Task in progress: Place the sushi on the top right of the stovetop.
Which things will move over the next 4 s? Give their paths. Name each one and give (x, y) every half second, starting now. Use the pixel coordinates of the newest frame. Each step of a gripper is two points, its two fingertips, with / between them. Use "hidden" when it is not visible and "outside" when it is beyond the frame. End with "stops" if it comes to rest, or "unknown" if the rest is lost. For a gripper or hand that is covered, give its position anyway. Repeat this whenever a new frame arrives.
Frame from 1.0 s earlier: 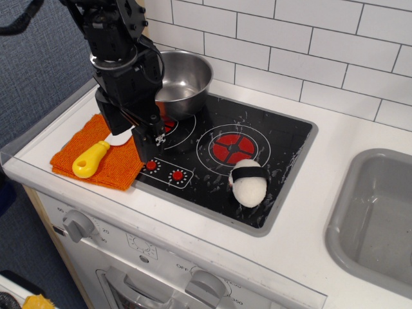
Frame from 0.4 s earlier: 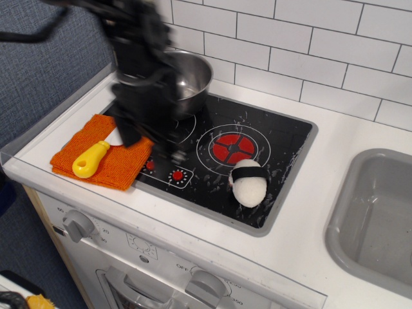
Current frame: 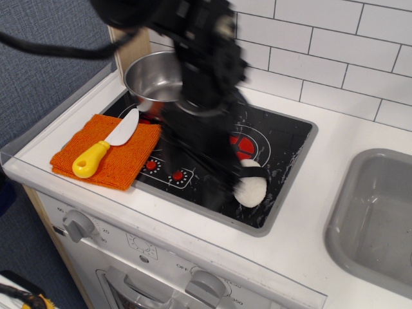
white sushi with black band: (248, 183) (248, 183) (248, 183) (250, 179) (252, 175) (285, 120) (274, 112) (273, 120) (274, 121)
black robot gripper: (171, 175)/(214, 207) (195, 198)/(248, 224) (209, 205)/(265, 225) (221, 195)/(267, 213) (233, 185)/(269, 202) (265, 126)/(298, 141) (252, 120)/(283, 132) (246, 123)/(285, 139) (246, 98)/(286, 117)

